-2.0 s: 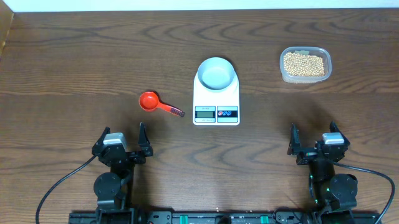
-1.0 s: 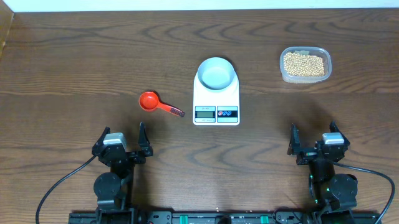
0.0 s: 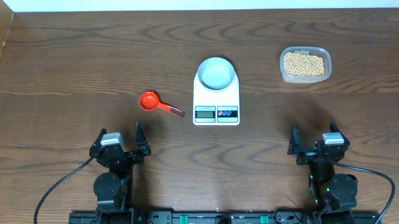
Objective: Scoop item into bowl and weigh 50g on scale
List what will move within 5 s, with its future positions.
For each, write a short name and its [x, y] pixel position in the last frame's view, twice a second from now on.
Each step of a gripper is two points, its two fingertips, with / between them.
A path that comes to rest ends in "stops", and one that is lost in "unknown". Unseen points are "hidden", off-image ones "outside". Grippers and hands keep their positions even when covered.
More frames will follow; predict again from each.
robot's left gripper: [105, 129]/[138, 126] [102, 130]/[135, 126] [100, 128]/[133, 123] [94, 122]/[128, 116] [92, 118]/[126, 112] [91, 118]/[126, 111] [91, 118]/[125, 111] [89, 118]/[124, 110] [85, 115]/[121, 107] [85, 115]/[121, 107] [78, 109]/[116, 101]

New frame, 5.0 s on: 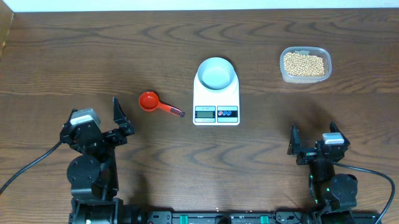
robot's left gripper: [78, 109]/[116, 101] [78, 107]/[116, 99] [73, 106]/[112, 96] [69, 98]/[109, 88] [67, 90]/[107, 80] [65, 83]/[106, 73] [86, 83]/[123, 77] [106, 88]/[140, 86] [109, 92]/[142, 89] [109, 92]/[142, 89] [101, 86]/[134, 78]

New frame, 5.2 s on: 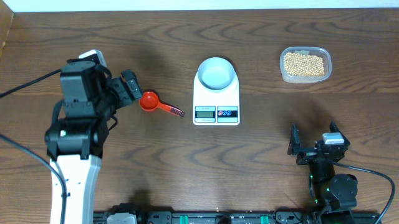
red measuring scoop: [158, 104] [158, 104] [158, 104] [158, 104] [158, 104] [159, 105] [160, 106] [160, 103] [154, 87] [146, 81] [156, 76]
robot's left gripper: [102, 85]/[134, 75] [106, 90]/[135, 74] [120, 90]/[146, 75] [129, 100]/[147, 82] [135, 108]/[149, 93] [142, 111]/[150, 102] [146, 106]/[147, 105] [147, 104]/[147, 103] [135, 84]/[135, 83] [127, 81]/[127, 80] [137, 78]/[138, 77]

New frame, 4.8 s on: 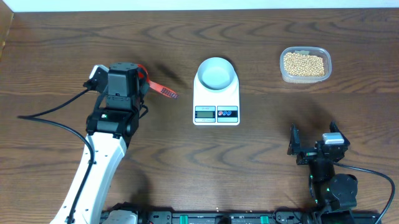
red measuring scoop: [150, 80] [165, 70] [162, 49] [157, 46] [156, 46] [156, 46] [156, 46] [156, 46] [158, 46] [164, 46] [171, 44]
robot's left gripper: [132, 81]/[132, 80] [151, 70]/[151, 69] [146, 51]/[147, 50] [142, 50]/[142, 49] [141, 50]/[142, 49] [141, 50]/[142, 49] [141, 50]/[142, 49] [141, 50]/[142, 49] [141, 50]/[142, 49] [151, 49]/[152, 49] [155, 44]/[155, 43]
robot's right gripper: [294, 125]/[329, 123] [294, 125]/[329, 123] [294, 125]/[329, 123] [293, 125]/[328, 123] [296, 121]/[329, 121] [297, 120]/[329, 120] [300, 115]/[333, 115] [292, 102]/[324, 103] [277, 100]/[300, 100] [295, 83]/[317, 87] [278, 78]/[295, 78]

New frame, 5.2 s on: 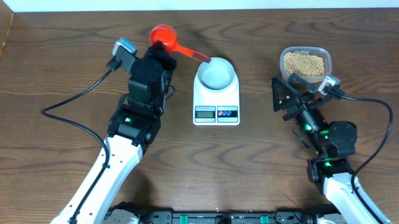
red measuring scoop: [173, 43] [192, 50] [198, 57] [209, 63] [221, 70] [224, 73] [226, 75] [228, 76] [238, 70] [253, 59] [257, 50]
robot's left gripper: [162, 44]/[162, 43] [181, 48]/[181, 47] [186, 56]/[186, 55] [197, 62]/[197, 61] [211, 69]/[212, 68] [214, 70]/[214, 70] [219, 73]/[219, 73] [218, 75]/[220, 73] [211, 76]/[219, 67] [197, 82]/[213, 68] [189, 93]/[208, 76]
robot's right gripper: [273, 79]/[288, 76] [253, 86]/[264, 81] [241, 90]/[250, 82] [230, 93]/[239, 84] [232, 91]/[237, 85] [233, 90]/[236, 87] [234, 89]/[235, 88] [235, 88]/[235, 88] [243, 81]/[243, 81] [259, 68]/[259, 68] [263, 55]/[263, 55]

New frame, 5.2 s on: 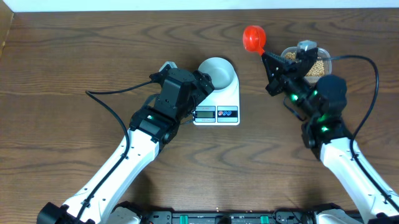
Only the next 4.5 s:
red measuring scoop: [259, 46] [263, 43] [267, 40] [273, 36] [281, 31] stops
robot's left gripper: [189, 92]/[208, 76] [190, 89]/[209, 73] [200, 80]/[201, 79] [210, 90]/[211, 90] [226, 106]/[227, 106] [224, 110]/[225, 110] stops
robot's right gripper: [264, 55]/[264, 55] [266, 61]/[266, 61] [272, 51]/[272, 51] [283, 43]/[283, 43] [286, 41]/[286, 41] stops

